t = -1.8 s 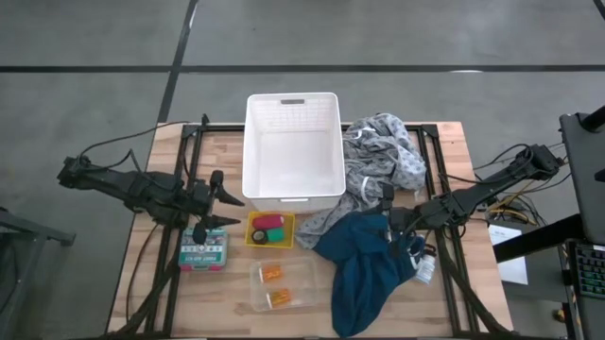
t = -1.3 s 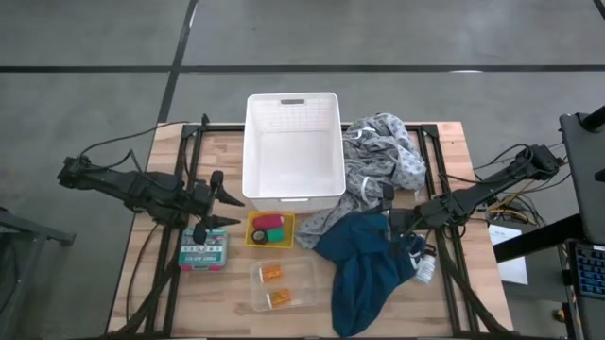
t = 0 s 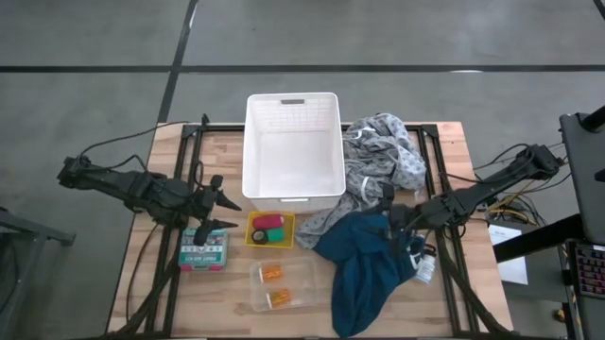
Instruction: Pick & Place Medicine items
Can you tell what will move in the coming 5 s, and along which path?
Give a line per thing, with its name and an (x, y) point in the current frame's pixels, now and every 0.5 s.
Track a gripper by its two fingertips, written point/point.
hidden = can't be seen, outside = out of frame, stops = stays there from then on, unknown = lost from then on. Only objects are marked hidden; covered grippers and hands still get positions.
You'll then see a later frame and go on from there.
robot's right gripper: (357, 227)/(356, 215) (369, 218)/(370, 208) (385, 237)/(386, 228) (394, 248)/(395, 237) (420, 257)/(413, 244) (417, 272)/(406, 261) (410, 280)/(400, 267) (442, 286)/(430, 276) (439, 273)/(428, 264) (437, 274)/(426, 266) (434, 274)/(423, 266)

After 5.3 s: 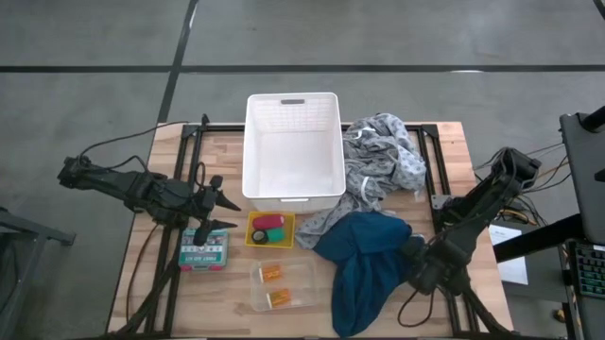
robot's right gripper: (434, 278)/(423, 269) (436, 280)/(417, 265) (438, 283)/(415, 266) (439, 278)/(418, 261) (443, 278)/(420, 261) (453, 296)/(427, 277) (447, 304)/(422, 286) (443, 289)/(419, 273) (441, 286)/(418, 270) (435, 285)/(414, 267) (443, 286)/(420, 270)

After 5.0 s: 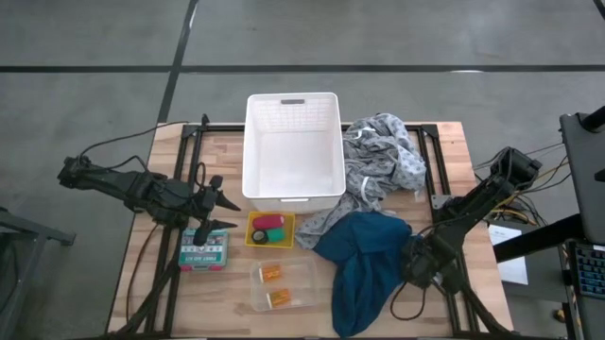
white medicine bottle: (430, 266) (430, 266) (430, 266) (430, 266) (431, 266) (430, 267) (418, 280) (409, 288) stops
robot's right gripper: (443, 286)/(420, 270) (440, 284)/(417, 268) (443, 281)/(420, 265) (448, 292)/(426, 275) (458, 290)/(439, 270) (455, 290)/(436, 272) (434, 303)/(410, 287) (427, 318)/(403, 301) (421, 304)/(397, 286) stops

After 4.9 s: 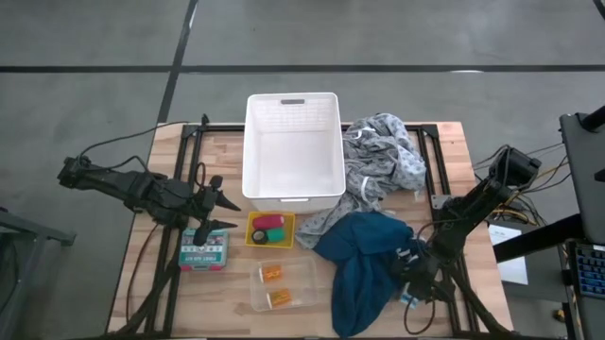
white medicine bottle: (412, 292) (412, 292) (413, 301) (414, 311) (411, 312) (412, 313) (412, 313) (412, 313) (413, 313) (406, 306) (385, 289)
robot's right gripper: (424, 303)/(399, 290) (419, 301)/(397, 288) (416, 303)/(401, 296) (421, 314)/(401, 304) (423, 320)/(402, 312) (424, 323)/(400, 315) (419, 323)/(400, 318) (417, 322)/(401, 318) (417, 322)/(402, 318) (411, 320)/(395, 315) (384, 292)/(373, 284)

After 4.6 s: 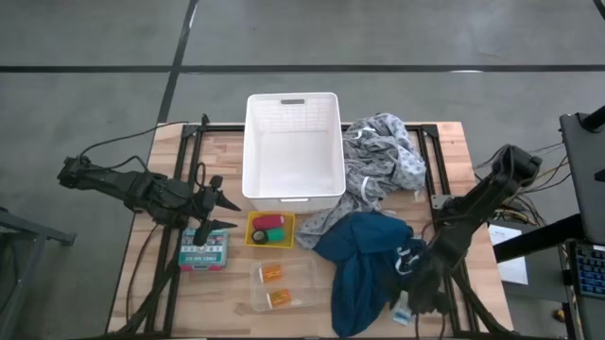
white medicine bottle: (405, 305) (380, 285) (354, 267) (325, 259) (297, 263) (288, 268) (291, 270) (294, 269) stops
robot's right gripper: (406, 317)/(391, 310) (379, 287)/(368, 278) (350, 272)/(342, 259) (321, 261)/(316, 247) (287, 273)/(282, 257) (281, 279)/(276, 263) (287, 280)/(283, 265) (293, 279)/(289, 264) stops

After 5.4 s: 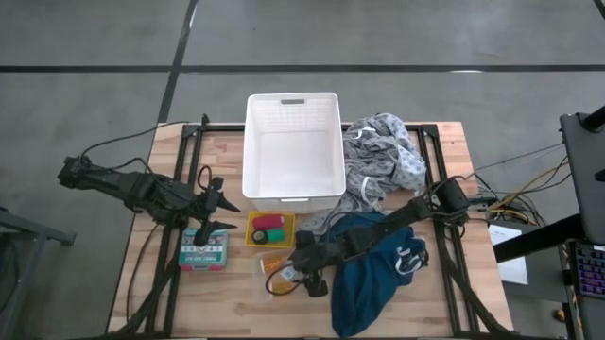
robot's right gripper: (293, 281)/(289, 260) (289, 282)/(284, 262) (302, 286)/(295, 271) (309, 281)/(304, 265) (335, 267)/(330, 251) (349, 253)/(344, 236) (359, 246)/(356, 231) (368, 252)/(367, 238) (370, 257)/(369, 237) (369, 253)/(367, 227) (374, 262)/(369, 234)

